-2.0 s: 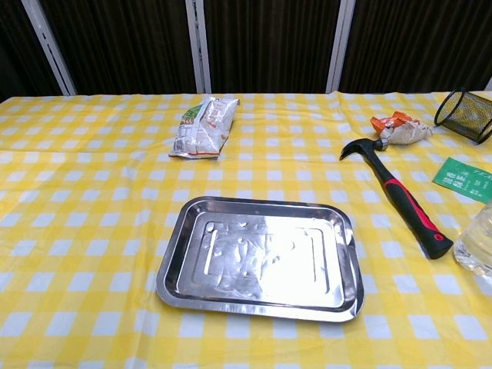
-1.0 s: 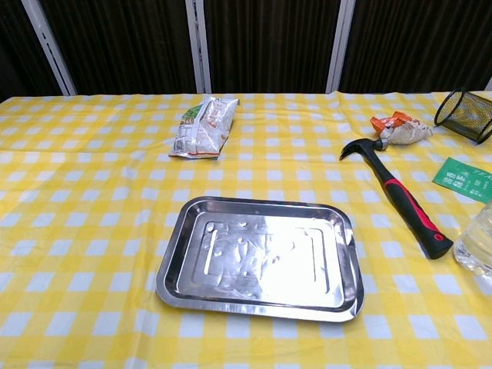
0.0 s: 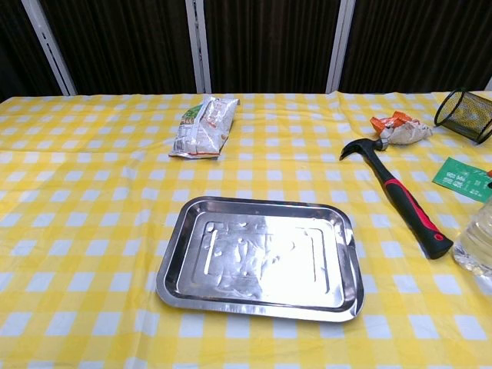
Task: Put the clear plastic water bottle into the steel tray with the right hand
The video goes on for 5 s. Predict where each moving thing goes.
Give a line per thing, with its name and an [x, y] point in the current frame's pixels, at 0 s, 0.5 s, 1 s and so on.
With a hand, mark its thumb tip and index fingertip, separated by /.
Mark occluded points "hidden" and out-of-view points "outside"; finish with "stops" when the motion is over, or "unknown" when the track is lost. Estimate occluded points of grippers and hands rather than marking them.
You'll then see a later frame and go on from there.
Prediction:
clear plastic water bottle: [477, 241] [480, 249] [480, 240] [469, 202] [438, 169] [454, 141] [468, 163] [466, 190] [477, 156] [458, 170] [472, 202]
robot hand with orange fingertips: [490, 238]/[487, 174] [490, 229]/[486, 195] [490, 214]/[486, 192] [472, 194]/[458, 167] [403, 208]/[391, 175] [430, 163]/[415, 132] [457, 166]/[438, 139] [454, 190]/[438, 163] [486, 105]/[480, 81] [443, 177]/[424, 147] [480, 184]/[472, 153]

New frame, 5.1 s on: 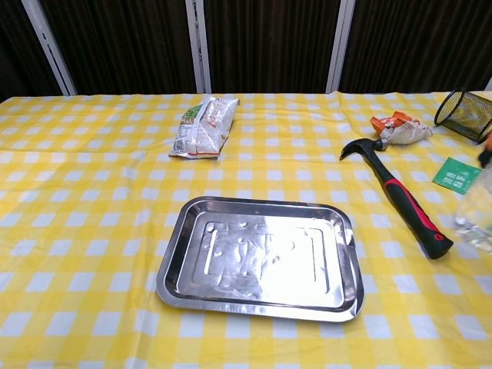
clear plastic water bottle: [477, 209] hidden [430, 175] hidden [490, 241] [427, 219] [322, 181] [323, 191] [314, 222] [312, 217] [321, 210]
robot hand with orange fingertips: [490, 181]/[487, 149] outside [394, 227]/[371, 187] outside outside outside [275, 230]/[275, 195] [278, 237]/[282, 201] [272, 270]/[275, 231] [271, 261]/[275, 223] [282, 252]/[285, 216]

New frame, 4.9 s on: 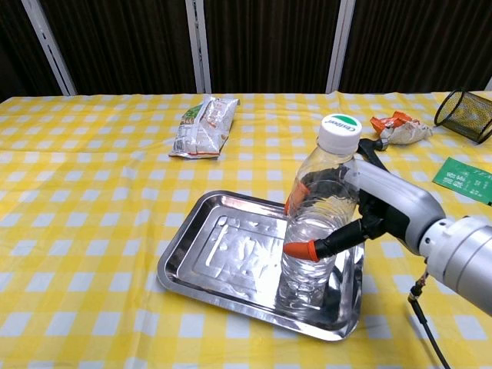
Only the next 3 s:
clear plastic water bottle: [322, 208] [316, 221] [309, 223] stops
robot hand with orange fingertips: [283, 248]/[286, 213] [279, 266]/[279, 227] [278, 273]/[269, 184] [329, 292]/[306, 200] [407, 294]/[368, 200] outside outside

